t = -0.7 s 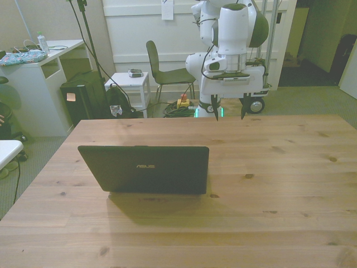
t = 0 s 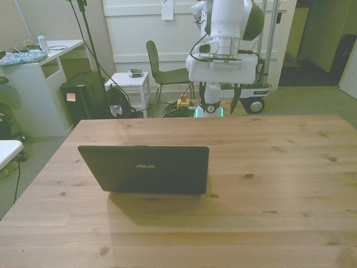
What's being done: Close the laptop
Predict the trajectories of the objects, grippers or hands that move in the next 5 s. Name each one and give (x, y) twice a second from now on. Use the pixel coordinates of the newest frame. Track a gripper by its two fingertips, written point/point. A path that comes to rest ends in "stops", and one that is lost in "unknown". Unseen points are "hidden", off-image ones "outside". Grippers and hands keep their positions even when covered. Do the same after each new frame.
black ASUS laptop: (148, 169) (148, 169) (148, 169) (148, 169) (148, 169) (148, 169) (148, 169) (149, 167) (151, 162) (154, 157) (156, 163)
robot gripper: (205, 113)/(231, 114) (175, 106)/(207, 109) (140, 107)/(176, 110) (106, 130)/(146, 133) (101, 155)/(140, 157) (110, 160)/(141, 161) (125, 167)/(142, 168) (141, 164)/(147, 165) (156, 148)/(159, 148) (168, 132)/(170, 132) (168, 133)/(170, 133)

